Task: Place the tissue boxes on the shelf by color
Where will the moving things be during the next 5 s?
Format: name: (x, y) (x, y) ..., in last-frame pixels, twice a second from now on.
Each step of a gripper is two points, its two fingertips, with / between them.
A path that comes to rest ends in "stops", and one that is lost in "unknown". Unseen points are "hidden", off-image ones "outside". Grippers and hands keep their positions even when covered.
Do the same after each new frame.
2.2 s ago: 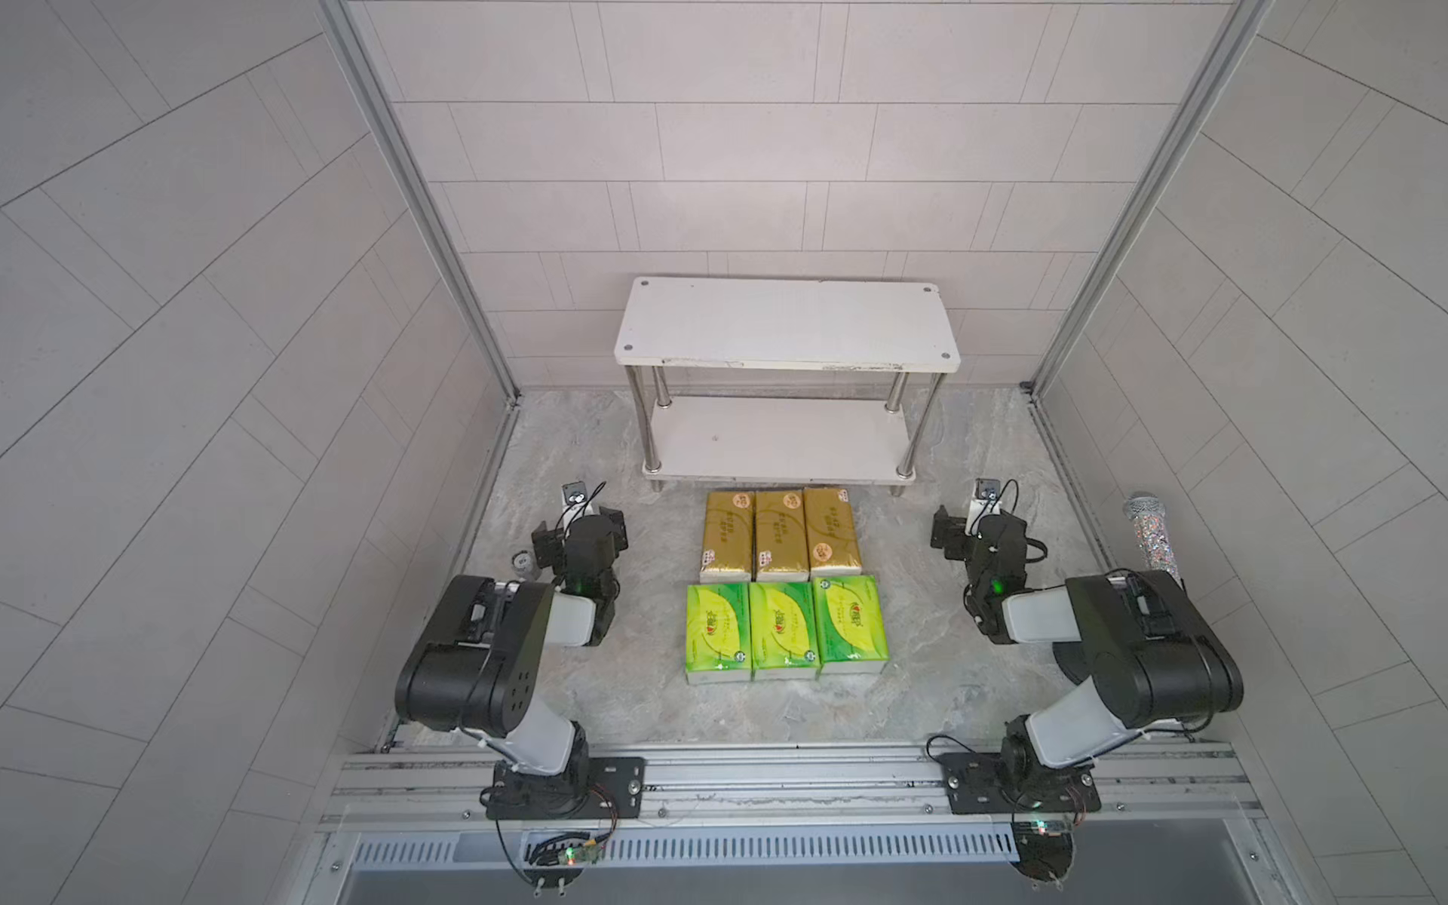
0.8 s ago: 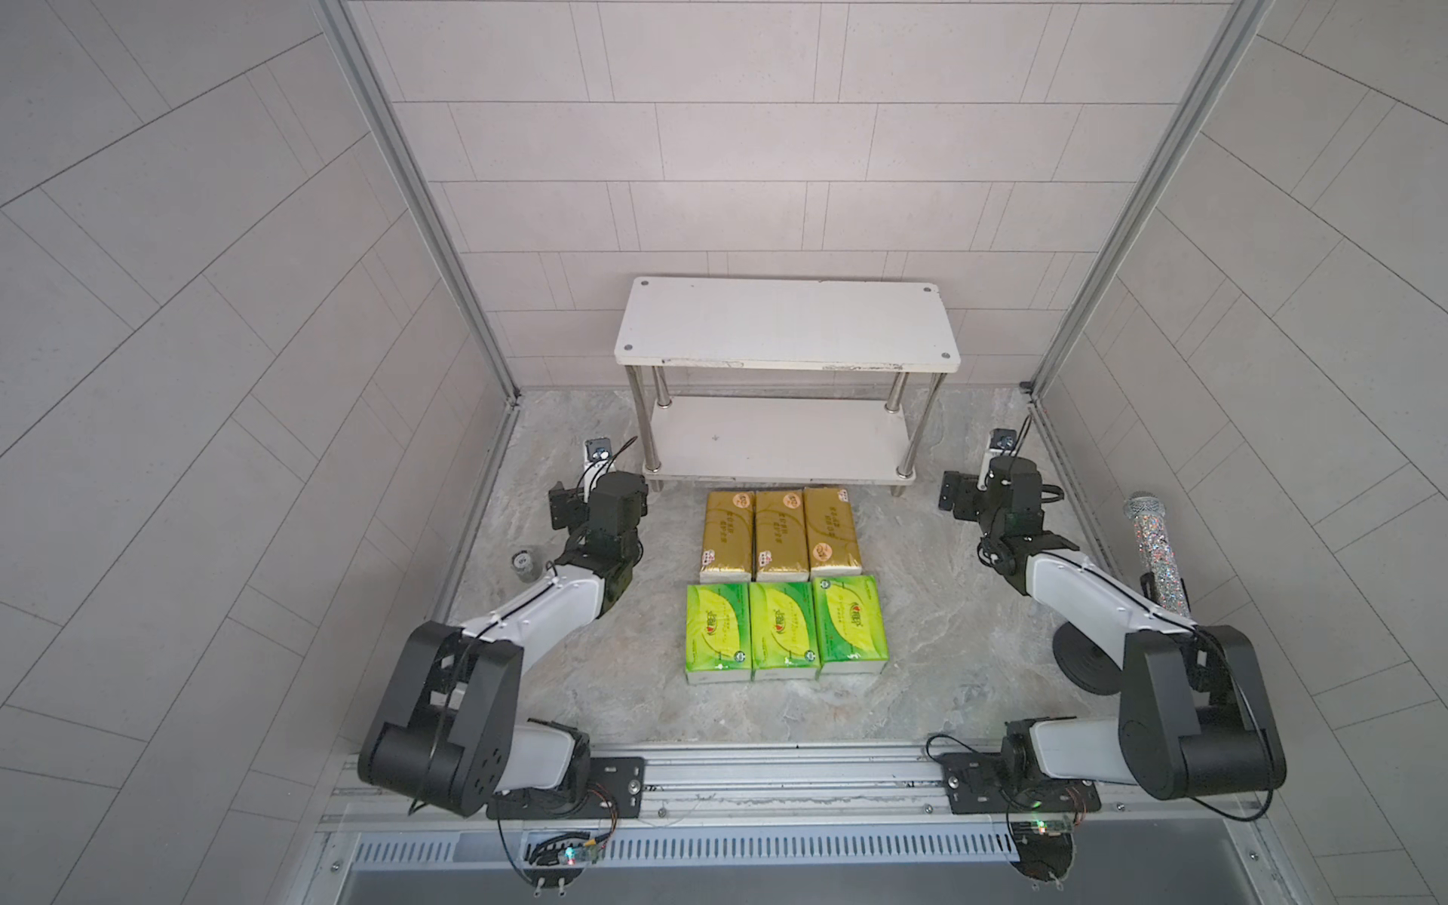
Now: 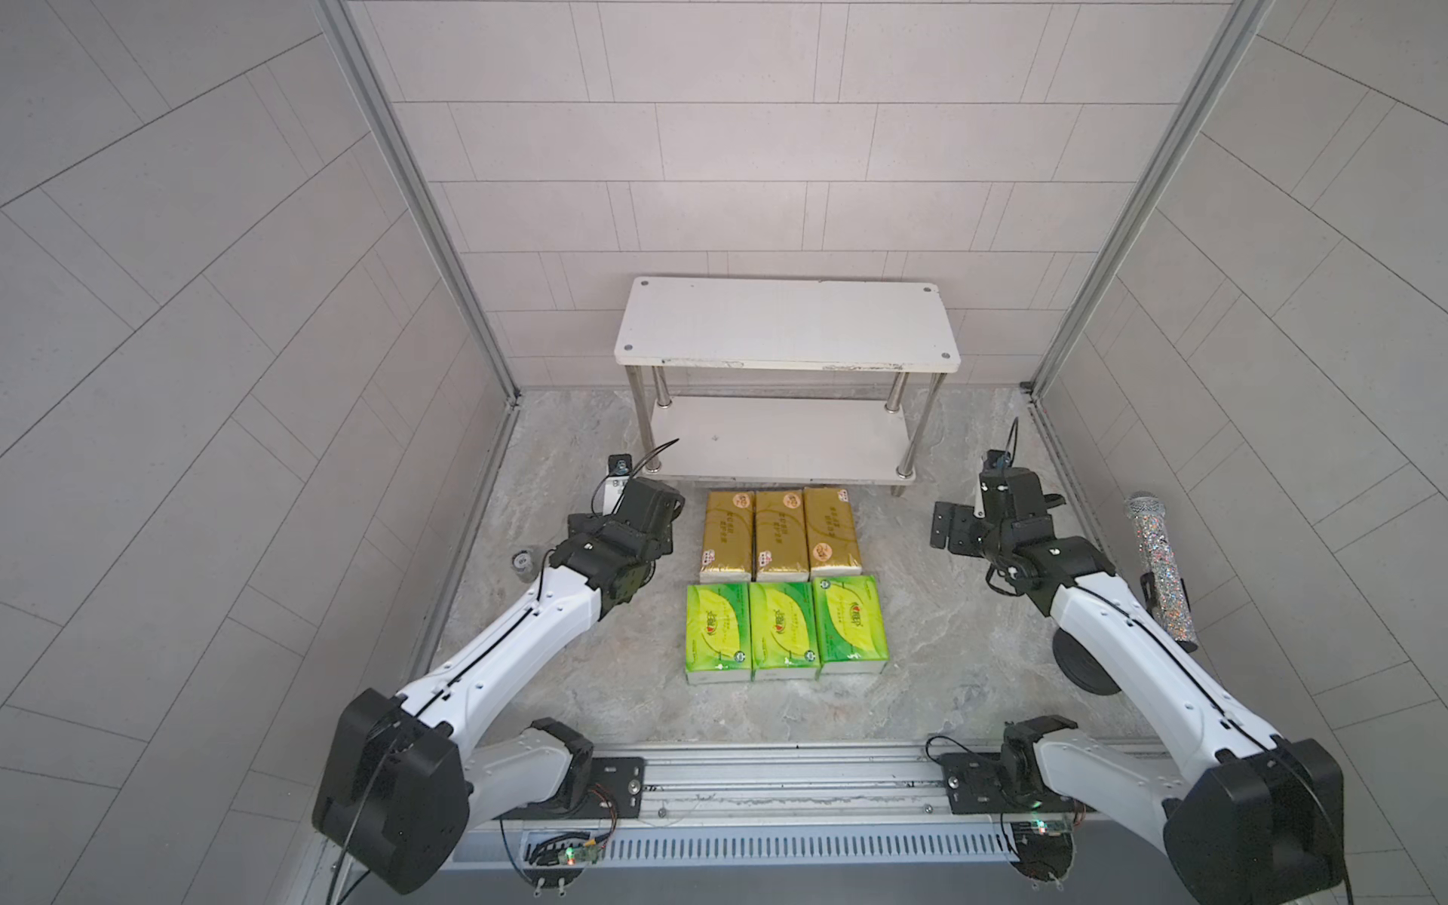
left gripper: (577, 520)/(663, 523) (608, 550)/(686, 551) (627, 572)/(700, 572) stops
right gripper: (939, 511)/(1025, 518) (905, 540)/(987, 542) (880, 560)/(957, 559) (855, 548)/(929, 545) (822, 529)/(891, 524) (811, 542)/(875, 538) (813, 551)/(871, 547) (817, 557)/(870, 552) (820, 554)/(870, 550) (827, 550)/(874, 545) (840, 532)/(886, 525)

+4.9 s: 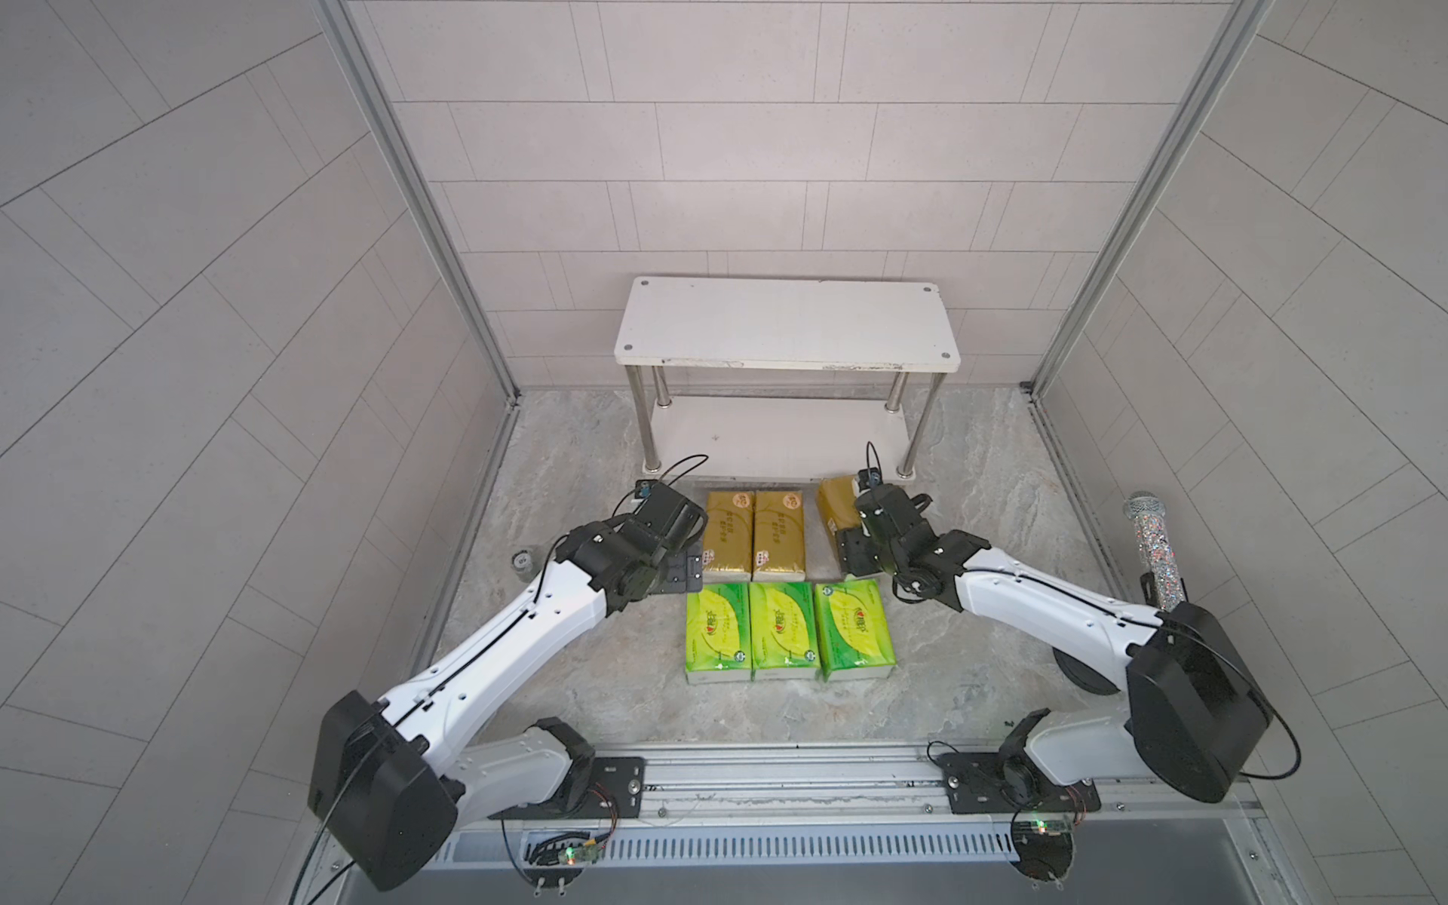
gold tissue pack: (848, 523) (860, 471) (858, 462) (857, 450) (856, 437) (856, 429) stops
right gripper: (839, 543)/(885, 536) (844, 486)/(891, 482) (837, 468)/(887, 464) (836, 455)/(886, 451) (834, 444)/(883, 441) (832, 436)/(884, 434) (831, 431)/(887, 431) (830, 428)/(890, 428) (831, 425)/(893, 426) (837, 424)/(899, 428) (838, 443)/(903, 448)

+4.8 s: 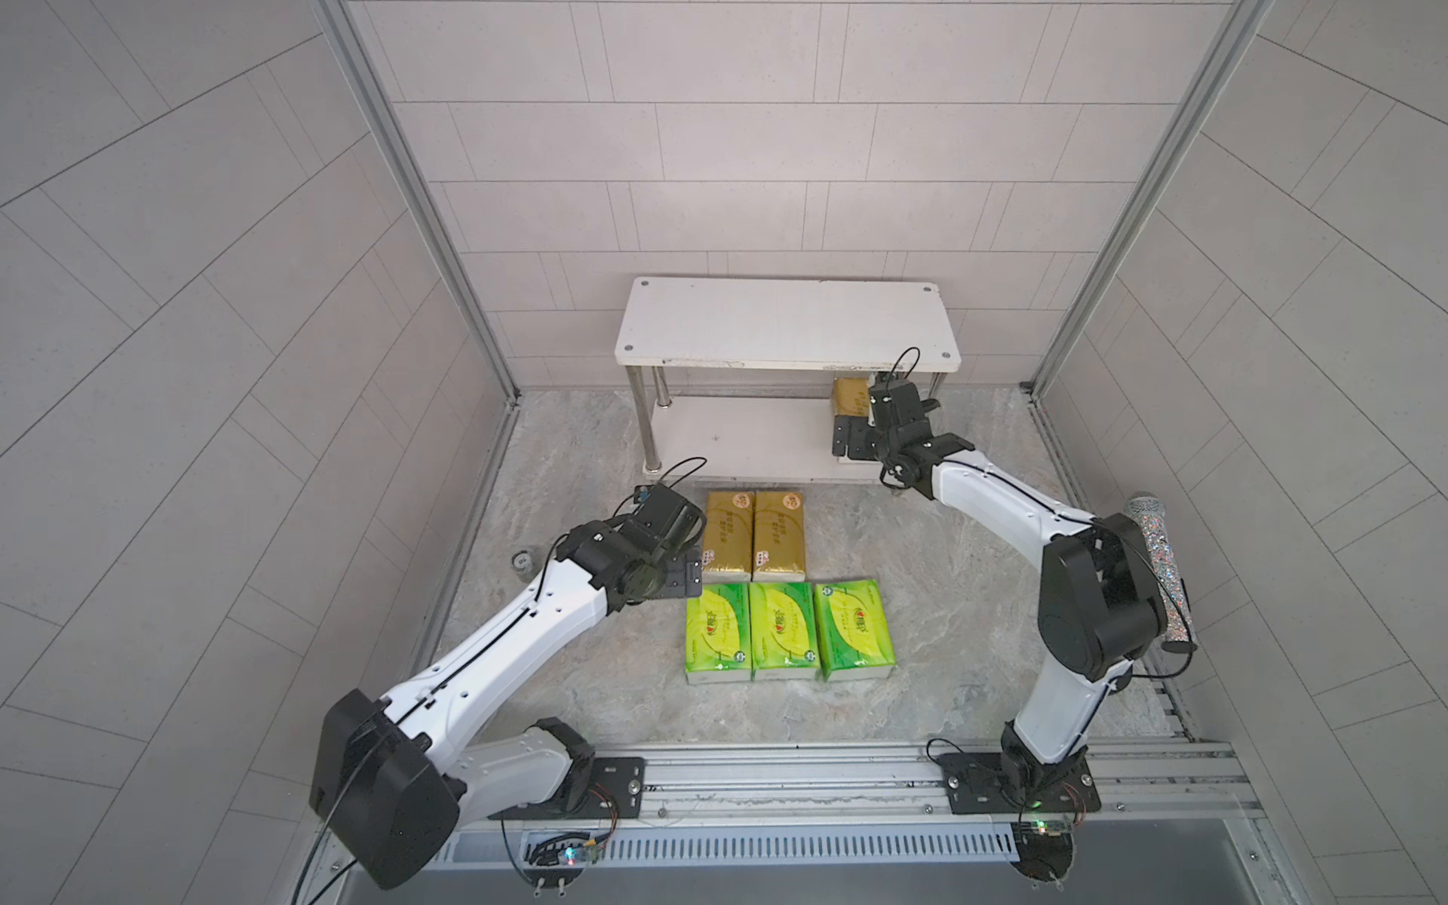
right gripper: (839, 430)/(903, 434) (835, 464)/(903, 468) (811, 505)/(881, 507) (782, 530)/(851, 532) (763, 533)/(827, 532) (766, 535)/(822, 531) (778, 533)/(828, 526) (775, 543)/(827, 536) stops

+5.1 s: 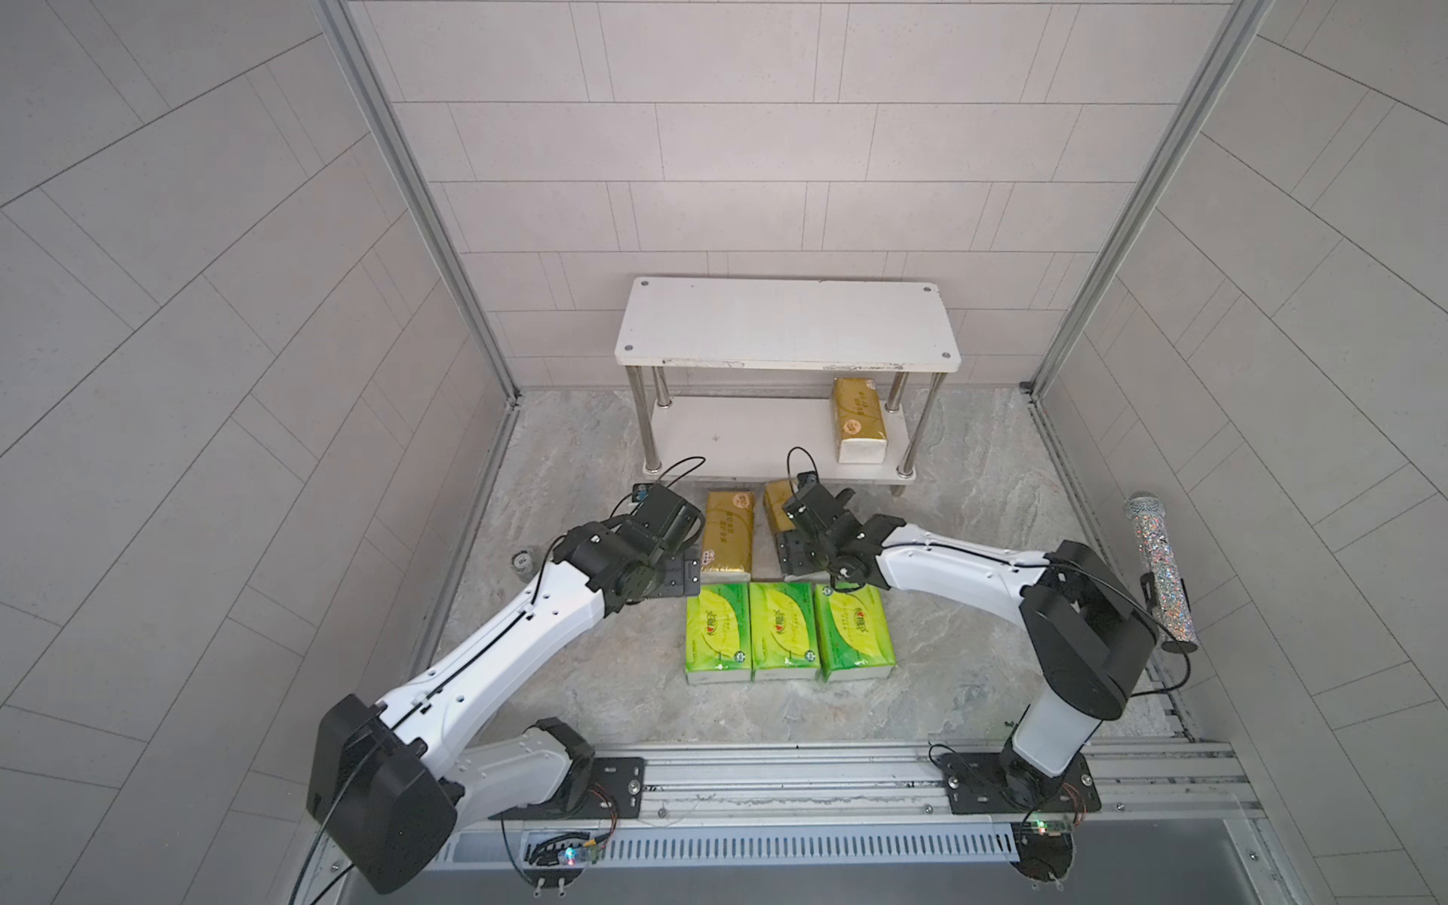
gold tissue pack: (794, 527) (792, 489) (784, 462) (782, 446) (781, 433) (779, 423) stops
right gripper: (778, 545)/(826, 538) (776, 511)/(823, 507) (761, 479)/(810, 477) (757, 460)/(807, 458) (756, 444)/(806, 442) (754, 434)/(804, 432) (751, 430)/(803, 428) (749, 430)/(808, 428) stops

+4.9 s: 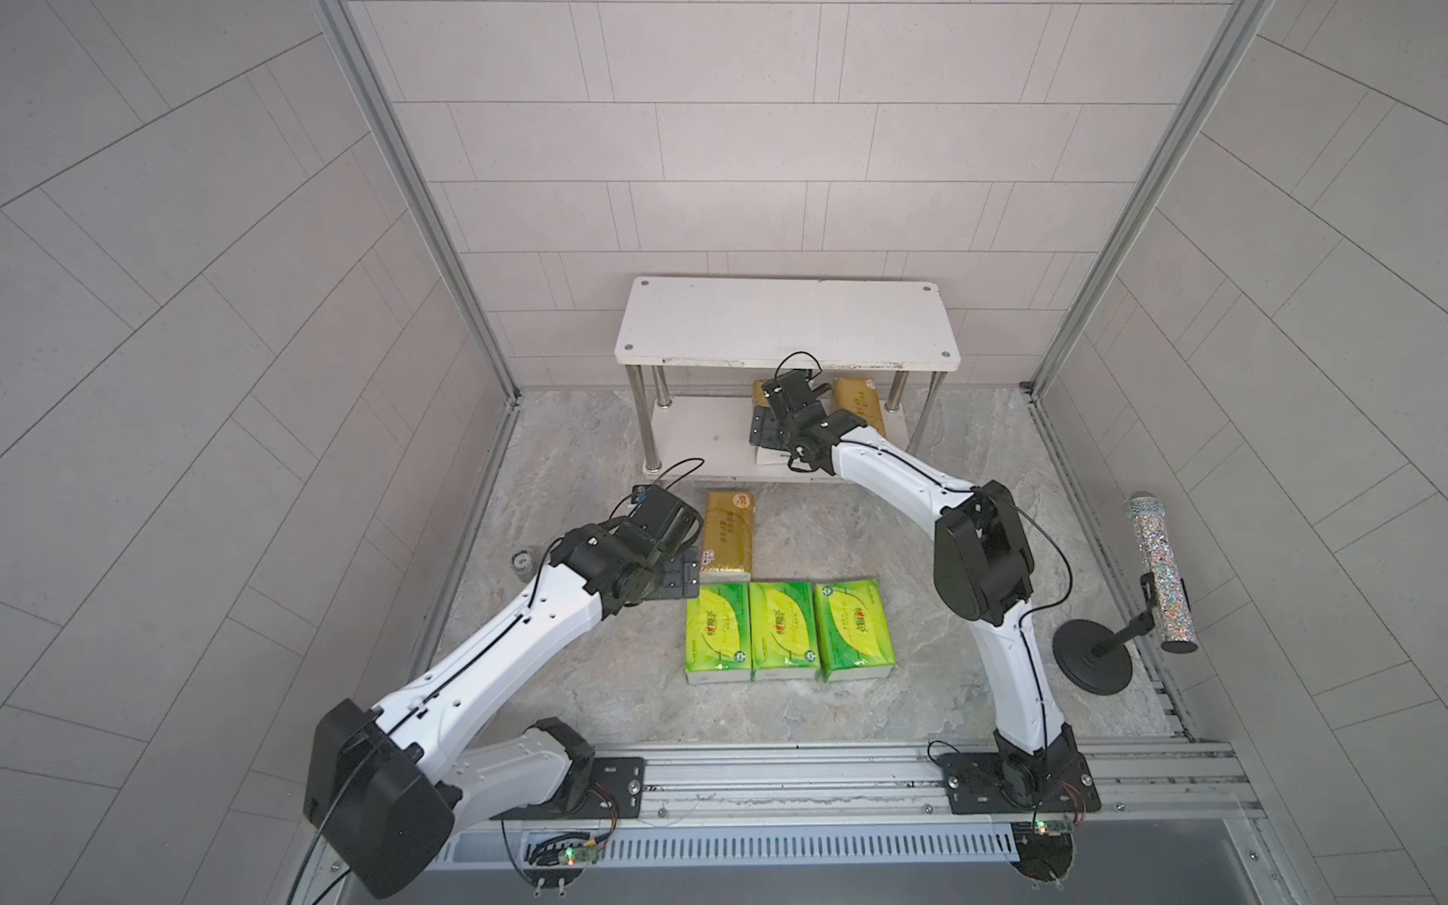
left gripper: (620, 570)/(692, 570) (616, 574)/(689, 574) (615, 575)/(688, 575) (617, 575)/(690, 575) (614, 577)/(686, 577) (623, 573)/(695, 573) (661, 554)/(732, 554) (687, 544)/(756, 544) (695, 545)/(760, 545) (697, 538)/(756, 538) (695, 534)/(749, 534)
right gripper: (756, 421)/(814, 430) (758, 421)/(816, 432) (758, 423)/(819, 434) (765, 425)/(824, 440) (767, 426)/(827, 442) (775, 433)/(839, 449) (802, 461)/(870, 475) (826, 491)/(897, 503) (839, 520)/(912, 529) (846, 534)/(921, 541) (859, 536)/(937, 539)

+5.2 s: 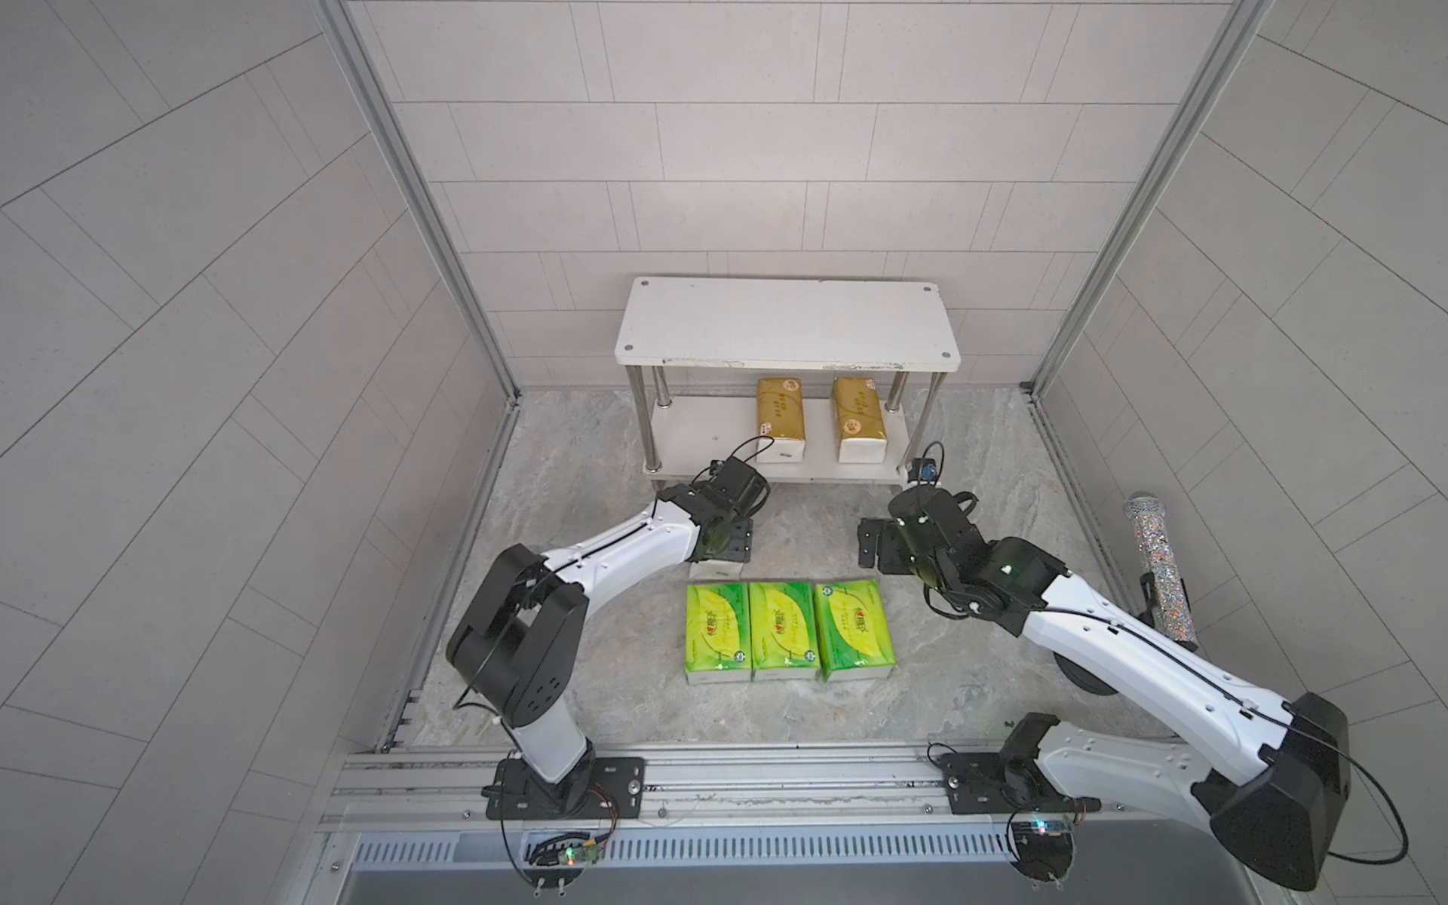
gold tissue pack: (717, 532) (713, 532) (713, 532) (713, 532) (712, 531) (710, 517) (710, 486) (710, 454) (710, 440) (706, 425) (699, 416)
left gripper: (695, 532)/(747, 532) (695, 511)/(742, 511) (688, 502)/(756, 502) (681, 534)/(749, 534) (682, 544)/(746, 544) (683, 535)/(739, 535) (684, 506)/(739, 506) (688, 472)/(741, 472) (688, 456)/(738, 456) (686, 441)/(735, 441) (677, 432)/(726, 432)

